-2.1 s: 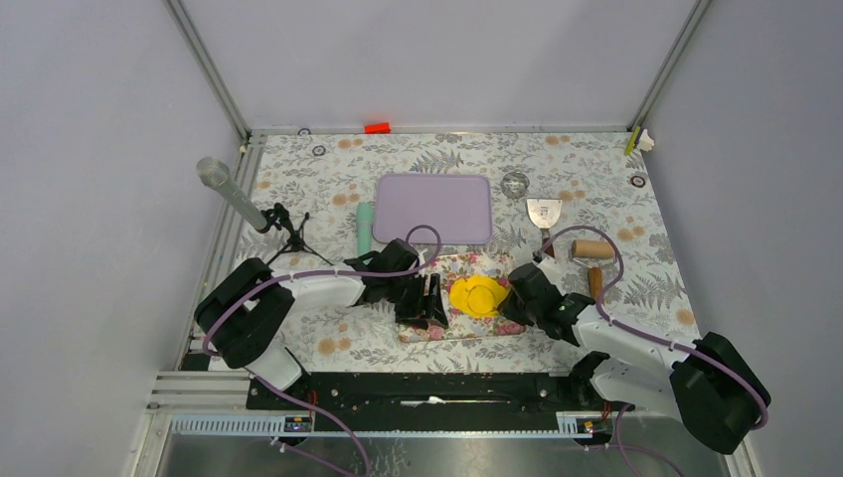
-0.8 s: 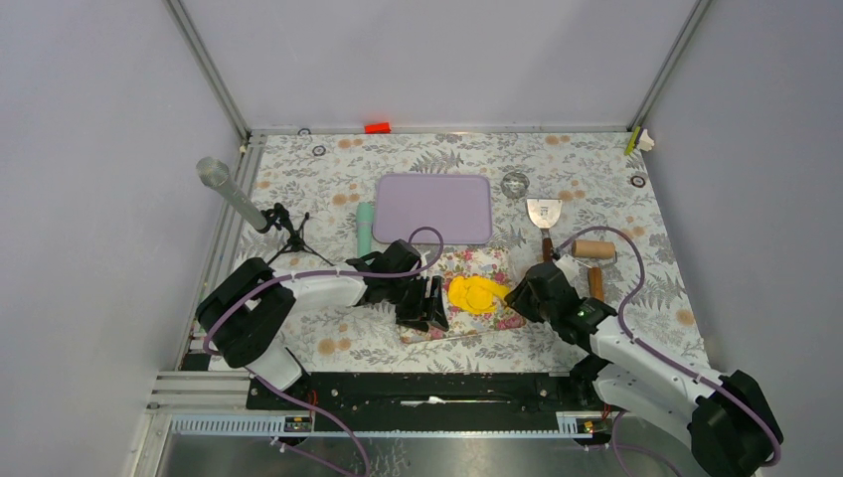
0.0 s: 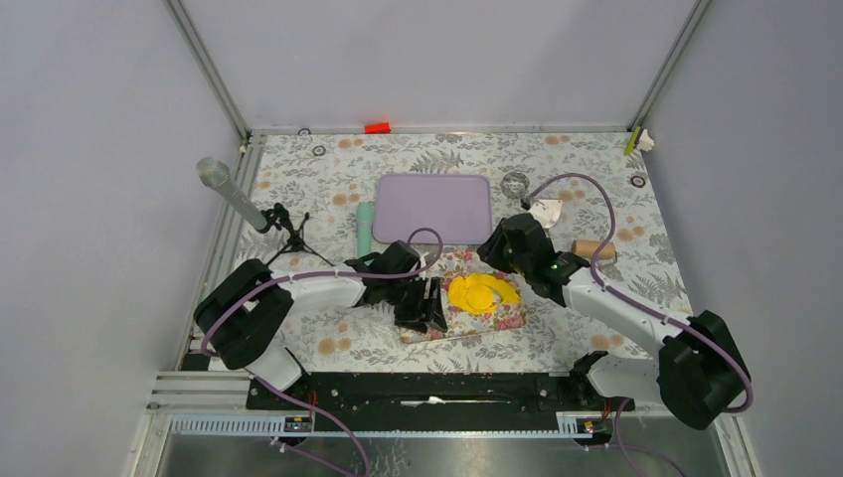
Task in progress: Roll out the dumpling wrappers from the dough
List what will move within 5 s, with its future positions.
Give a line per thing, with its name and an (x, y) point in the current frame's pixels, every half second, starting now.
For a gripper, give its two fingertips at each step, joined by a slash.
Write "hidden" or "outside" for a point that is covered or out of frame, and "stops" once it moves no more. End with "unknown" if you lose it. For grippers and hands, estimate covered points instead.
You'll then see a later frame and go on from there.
yellow dough trimming: (478, 290) (478, 290) (476, 290) (471, 289) (459, 285) (450, 282) (447, 282) (449, 281) (451, 279) stops
round yellow dough wrapper: (479, 298) (479, 298) (479, 298) (478, 297) (472, 294) (467, 291) stops
robot's left gripper: (425, 331)/(445, 330) (414, 331)/(436, 331) (405, 325)/(428, 325) (403, 324)/(426, 325) (396, 324)/(421, 326) (396, 325)/(421, 326) (395, 299)/(420, 300) (386, 289)/(412, 289) (397, 282)/(425, 283) (406, 286)/(434, 287) (410, 285)/(438, 287)
robot's right gripper: (479, 249)/(487, 252) (484, 250)/(495, 255) (498, 300)/(516, 315) (489, 281)/(509, 294) (474, 258)/(493, 269) (446, 242)/(464, 252) (443, 249)/(463, 260) (460, 269)/(485, 276) (468, 251)/(494, 258) (490, 269)/(505, 269) (498, 267)/(502, 267)

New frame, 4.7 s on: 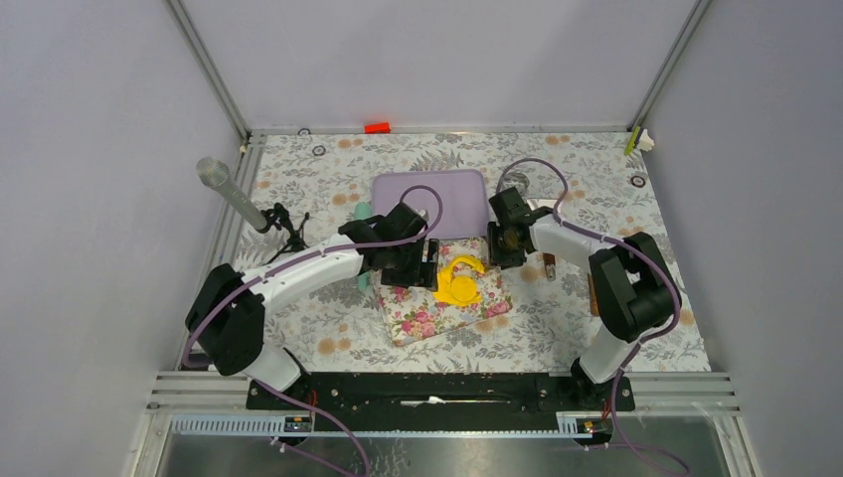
yellow dough trimming: (452, 278) (461, 282) (466, 290) (466, 291) (463, 294) (457, 296) (443, 299) (438, 314) stops
round yellow dough wrapper: (464, 290) (466, 295) (471, 305) stops
teal rolling pin: (362, 245) (353, 246) (343, 248) stops
robot's left gripper: (408, 286)/(436, 287) (410, 287)/(439, 289) (436, 276)/(469, 282) (440, 278)/(469, 285) (434, 274)/(461, 281) (419, 275)/(446, 281) (399, 284)/(427, 289) (401, 300)/(428, 311) (399, 318)/(428, 332) (396, 290)/(428, 298) (394, 292)/(422, 290)
robot's right gripper: (492, 266)/(502, 266) (500, 274)/(500, 274) (513, 297)/(513, 297) (513, 298)/(513, 298) (513, 299)/(513, 299) (514, 299)/(514, 299) (514, 299)/(514, 299) (511, 295)/(511, 295) (511, 294)/(511, 295) (509, 288)/(526, 292) (472, 290)/(475, 291)

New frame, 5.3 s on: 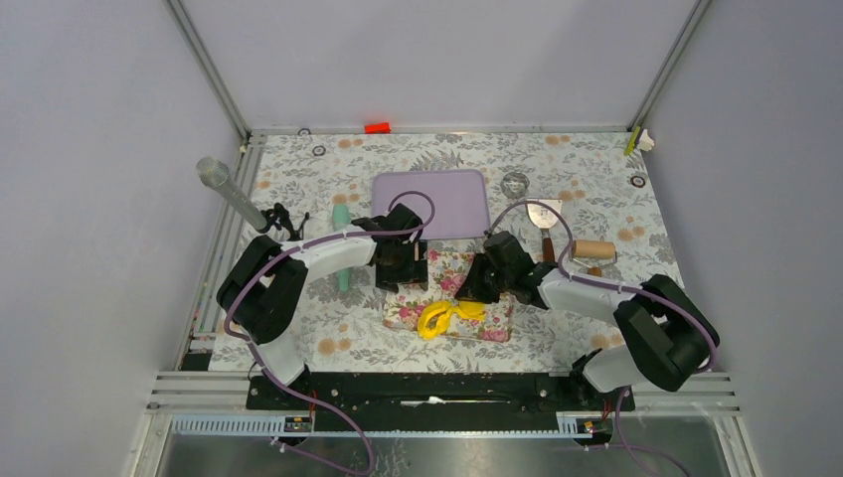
yellow dough trimming: (437, 319) (439, 319) (441, 320) (441, 320) (443, 321) (447, 323) (448, 324) (451, 326) stops
robot's right gripper: (456, 295)/(457, 296) (456, 304)/(457, 304) (471, 318)/(471, 319) (467, 299)/(468, 299) (464, 317)/(465, 317) (480, 334)/(481, 334) (460, 312)/(460, 312) (470, 327)/(470, 327) (490, 335)/(490, 335) (456, 313)/(469, 313) (443, 319)/(448, 319)

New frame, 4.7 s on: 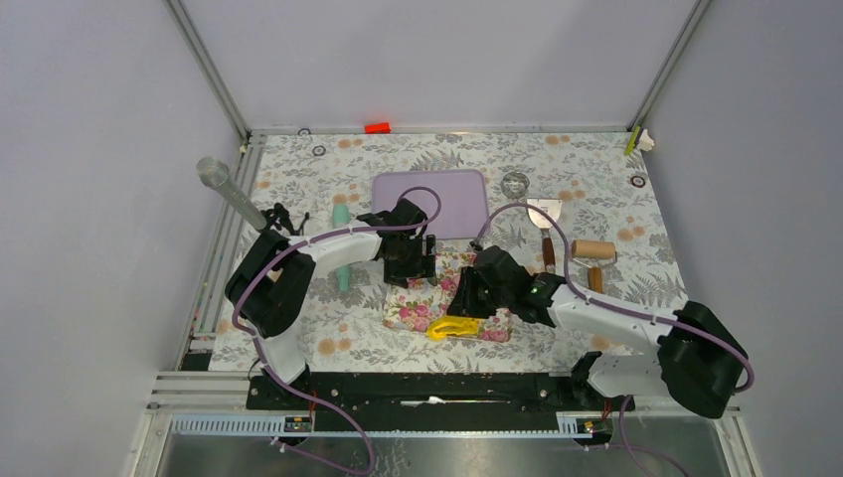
yellow dough trimming: (453, 327) (459, 331) (473, 333) (482, 328) (484, 325) (484, 326) (483, 327) (485, 328) (482, 326) (477, 310) (440, 287)
robot's left gripper: (408, 286)/(435, 283) (408, 286)/(435, 283) (408, 286)/(435, 283) (408, 286)/(435, 283) (406, 289)/(434, 286) (403, 289)/(431, 288) (411, 290)/(440, 293) (410, 290)/(439, 293) (410, 290)/(439, 293) (408, 282)/(438, 286) (368, 223)/(402, 220)
robot's right gripper: (448, 311)/(454, 312) (446, 321)/(450, 322) (470, 327)/(474, 327) (480, 323)/(488, 324) (464, 295)/(475, 295) (487, 309)/(507, 313) (489, 321)/(511, 328) (483, 319)/(508, 326) (491, 320)/(500, 322) (491, 305)/(495, 306) (438, 278)/(445, 279)

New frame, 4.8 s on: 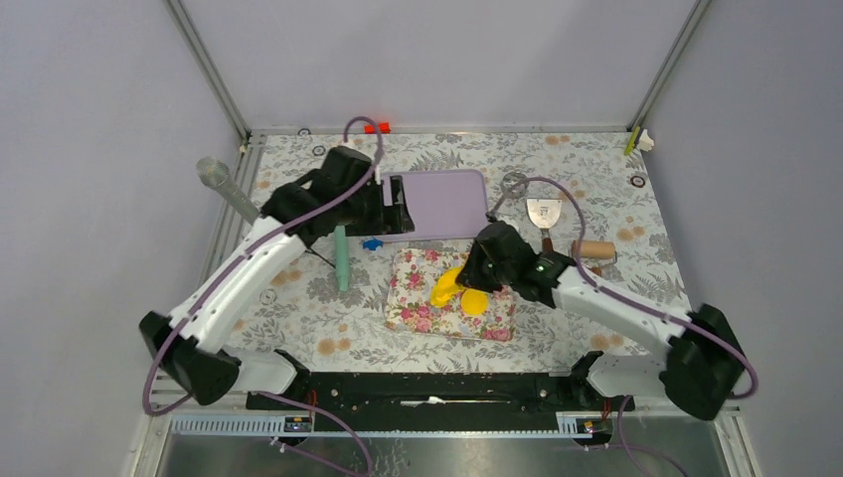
yellow dough trimming: (448, 286) (423, 290) (416, 290) (416, 290) (422, 291) (431, 286) (418, 290) (414, 290) (416, 287) (414, 290) (411, 294)
robot's left gripper: (381, 230)/(414, 228) (355, 229)/(389, 224) (342, 230)/(375, 222) (353, 267)/(381, 259) (349, 255)/(378, 246) (348, 256)/(376, 247) (332, 242)/(362, 232) (323, 239)/(353, 229) (319, 240)/(350, 230) (319, 244)/(350, 234) (330, 252)/(358, 241)
robot's right gripper: (458, 279)/(462, 280) (411, 273)/(434, 277) (401, 275)/(426, 276) (399, 278)/(428, 275) (410, 289)/(440, 277) (414, 282)/(446, 265) (387, 281)/(420, 264) (392, 282)/(424, 265) (402, 278)/(430, 258) (385, 299)/(414, 279) (391, 303)/(421, 283)

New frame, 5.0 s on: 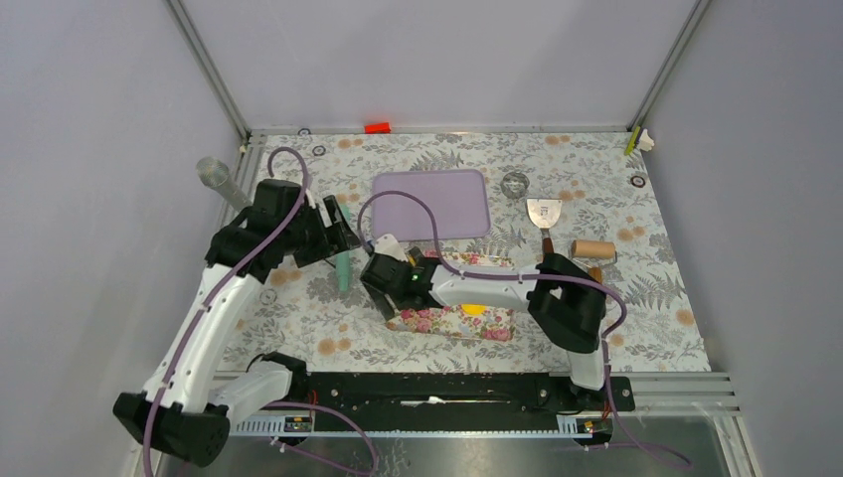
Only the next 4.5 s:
metal scraper with wooden handle: (545, 232) (545, 232) (545, 232) (544, 232) (543, 232) (541, 232) (494, 232) (456, 253) stops
robot's left gripper: (331, 253)/(359, 242) (360, 259)/(379, 245) (358, 256)/(379, 243) (375, 273)/(402, 268) (374, 267)/(402, 263) (375, 259)/(407, 255) (402, 226)/(435, 225) (418, 224)/(451, 225) (417, 232)/(443, 230) (441, 236)/(442, 236)
robot's right gripper: (392, 303)/(423, 283) (400, 310)/(428, 289) (438, 258)/(471, 246) (535, 240)/(569, 251) (537, 251)/(560, 257) (538, 251)/(544, 253) (496, 255)/(503, 255) (458, 270)/(465, 268) stops

